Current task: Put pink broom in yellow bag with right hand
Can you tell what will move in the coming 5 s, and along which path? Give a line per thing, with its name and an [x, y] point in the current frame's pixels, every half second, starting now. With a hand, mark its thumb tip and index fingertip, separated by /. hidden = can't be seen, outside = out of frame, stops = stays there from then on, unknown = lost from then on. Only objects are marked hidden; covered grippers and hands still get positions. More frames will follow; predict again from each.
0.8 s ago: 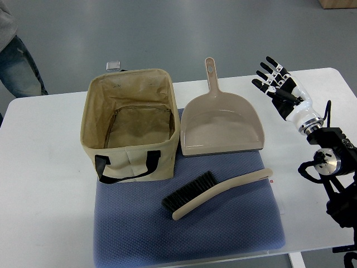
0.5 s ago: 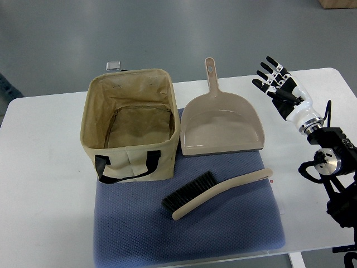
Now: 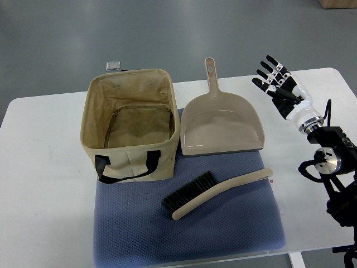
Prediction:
white and black five-fingered robot hand: [267, 92]/[253, 80] [267, 90]/[252, 78] [266, 90]/[251, 78] [265, 92]/[249, 80] [265, 96]/[247, 85] [255, 120]/[244, 100] [240, 167]/[222, 132] [239, 187]/[212, 152] [239, 186]/[218, 167] [241, 186]/[224, 173] [239, 187]/[226, 177]

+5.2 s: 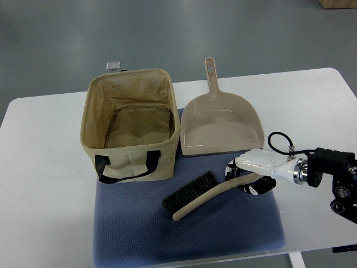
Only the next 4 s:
pink hand broom with black bristles: [213, 193] [216, 181] [235, 134] [251, 65] [194, 50] [149, 84] [145, 109] [149, 112] [150, 113]
white and black five-fingered robot hand: [239, 187]/[226, 179] [242, 171]/[232, 165] [261, 121]/[251, 115] [280, 52]/[271, 45] [223, 32]/[213, 26] [183, 53]/[164, 35] [197, 62]/[178, 32] [228, 60]/[231, 42] [244, 72]/[254, 65]

